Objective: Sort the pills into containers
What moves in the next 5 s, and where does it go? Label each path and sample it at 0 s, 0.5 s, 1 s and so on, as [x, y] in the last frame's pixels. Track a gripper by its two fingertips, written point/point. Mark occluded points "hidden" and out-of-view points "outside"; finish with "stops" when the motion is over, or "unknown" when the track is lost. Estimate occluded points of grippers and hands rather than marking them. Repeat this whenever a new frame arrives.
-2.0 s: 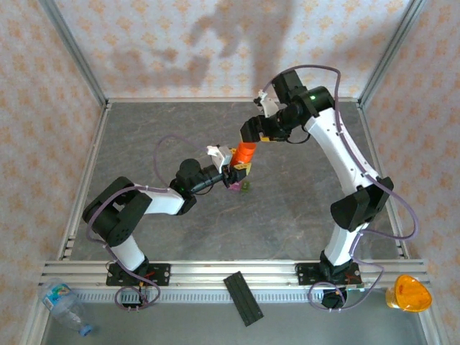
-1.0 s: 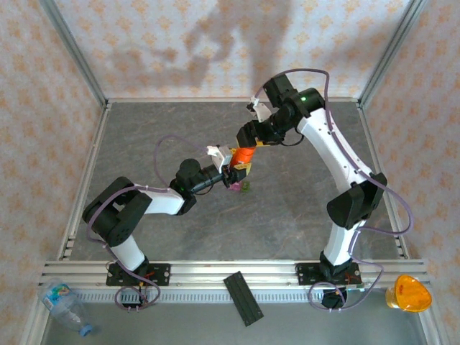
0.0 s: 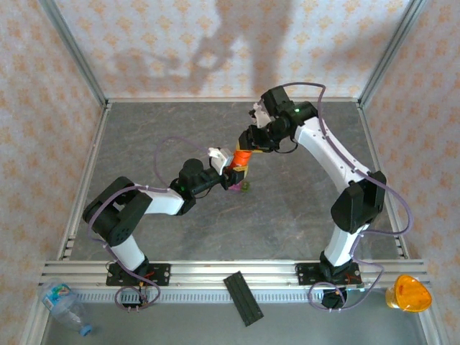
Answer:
orange pill bottle: [241, 157] [244, 153] [247, 150] [250, 148] [252, 149] [254, 150] [253, 151] [248, 151] [240, 150] [239, 147] [241, 145]
robot's left gripper: [240, 157]/[247, 166] [237, 153]/[245, 162] [245, 150]/[252, 160] [254, 152]/[257, 161] [256, 154]/[259, 163] [257, 154]/[259, 163] [257, 154]/[259, 163] [249, 155]/[254, 164] [237, 149]/[246, 157] [236, 148]/[245, 156] [240, 143]/[249, 152]
robot's right gripper: [240, 149]/[249, 150] [235, 145]/[248, 147] [242, 132]/[261, 135] [250, 138]/[267, 133] [249, 141]/[264, 135] [248, 142]/[262, 138] [250, 144]/[259, 141] [246, 146]/[255, 146] [236, 139]/[245, 141] [235, 139]/[245, 141] [229, 141]/[249, 143]

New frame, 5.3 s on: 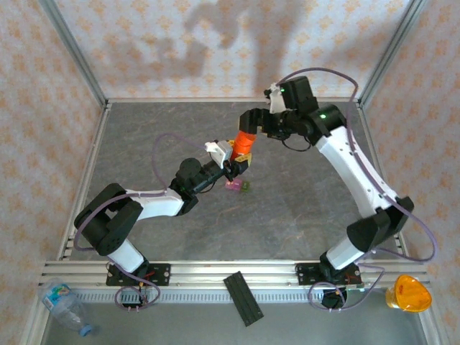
orange pill bottle: [243, 144] [246, 144] [248, 143] [249, 145] [249, 144] [249, 144] [249, 144] [250, 144] [253, 144] stops
robot's left gripper: [241, 144]/[250, 153] [247, 143]/[254, 153] [249, 145]/[255, 155] [249, 146]/[256, 156] [250, 146]/[256, 156] [250, 146]/[256, 156] [250, 146]/[256, 155] [254, 141]/[259, 150] [258, 145]/[261, 154] stops
robot's right gripper: [241, 127]/[260, 130] [252, 124]/[266, 124] [251, 129]/[259, 129] [247, 132]/[255, 131] [250, 131]/[258, 130] [253, 132]/[261, 131] [254, 131]/[269, 131] [250, 132]/[268, 128] stops

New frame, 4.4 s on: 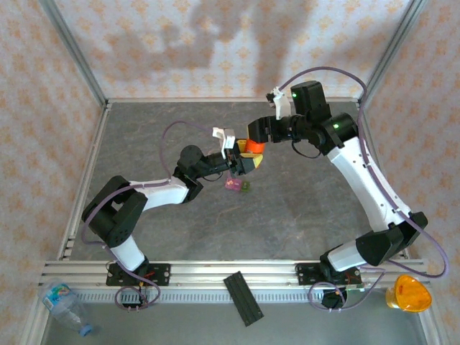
robot's left gripper: [258, 146]/[262, 154] [258, 146]/[262, 155] [255, 146]/[260, 154] [248, 142]/[256, 151] [246, 140]/[255, 149] [250, 142]/[258, 152] [256, 145]/[261, 156] [257, 146]/[262, 156] [257, 145]/[262, 156] [256, 145]/[261, 155] [247, 144]/[255, 153]
robot's right gripper: [249, 132]/[262, 129] [250, 131]/[260, 129] [251, 131]/[260, 131] [247, 127]/[255, 129] [245, 123]/[257, 127] [256, 116]/[275, 119] [250, 129]/[268, 124] [250, 135]/[264, 131] [253, 135]/[261, 133] [254, 135]/[262, 133] [247, 135]/[256, 135]

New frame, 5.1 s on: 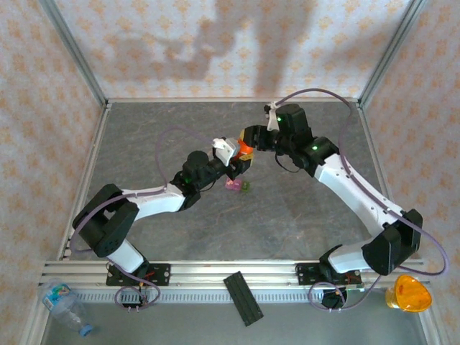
orange pill bottle: [244, 145] [243, 142] [241, 140] [240, 135] [239, 129] [245, 136] [246, 134] [247, 134] [247, 132] [245, 133] [240, 137]
robot's left gripper: [243, 144]/[252, 153] [238, 142]/[248, 150] [237, 138]/[247, 147] [239, 137]/[249, 146] [241, 131]/[247, 140] [248, 138]/[251, 147] [250, 137]/[253, 146] [250, 137]/[253, 145] [249, 135]/[253, 143] [247, 136]/[254, 144] [238, 137]/[248, 145]
robot's right gripper: [245, 135]/[254, 136] [240, 133]/[250, 134] [233, 129]/[249, 132] [246, 115]/[265, 120] [249, 114]/[267, 110] [243, 127]/[256, 121] [243, 131]/[254, 125] [246, 129]/[253, 126] [246, 129]/[253, 125] [244, 129]/[252, 127] [238, 131]/[247, 130]

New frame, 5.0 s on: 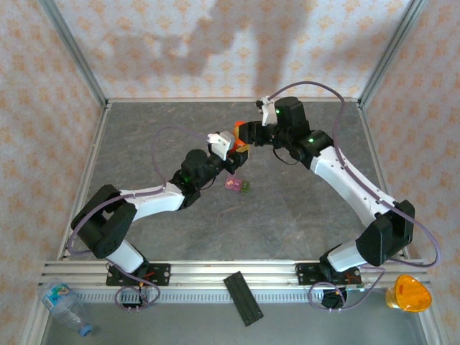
orange pill bottle: [240, 137] [242, 135] [245, 132] [248, 131] [252, 134] [253, 134] [252, 135] [247, 138] [244, 139] [251, 139] [246, 134]
robot's left gripper: [238, 137]/[248, 145] [238, 135]/[249, 142] [244, 134]/[254, 142] [251, 132]/[257, 141] [256, 138]/[259, 147] [257, 137]/[260, 146] [255, 136]/[259, 145] [246, 139]/[255, 147] [239, 139]/[250, 146] [248, 137]/[259, 146] [245, 134]/[254, 143]
robot's right gripper: [238, 131]/[247, 130] [238, 127]/[248, 126] [247, 114]/[265, 115] [254, 122]/[271, 117] [250, 128]/[265, 122] [251, 128]/[262, 124] [253, 127]/[260, 125] [247, 129]/[255, 130] [243, 129]/[251, 131] [242, 118]/[260, 122] [263, 107]/[281, 110]

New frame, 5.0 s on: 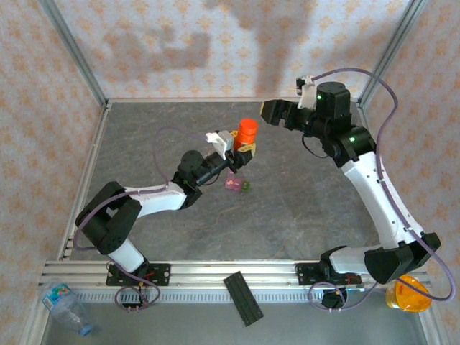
robot's left gripper: [245, 134]/[254, 143] [252, 130]/[256, 139] [255, 132]/[258, 141] [254, 132]/[258, 140] [246, 135]/[254, 143] [238, 135]/[249, 142] [244, 135]/[255, 143] [240, 132]/[248, 140] [251, 137]/[256, 145] stops
robot's right gripper: [263, 107]/[281, 110] [252, 119]/[268, 114] [249, 123]/[261, 119] [252, 122]/[258, 120] [246, 126]/[254, 126] [241, 125]/[249, 126] [245, 111]/[262, 116] [258, 107]/[275, 109] [249, 118]/[264, 114] [249, 125]/[261, 122] [251, 125]/[257, 123]

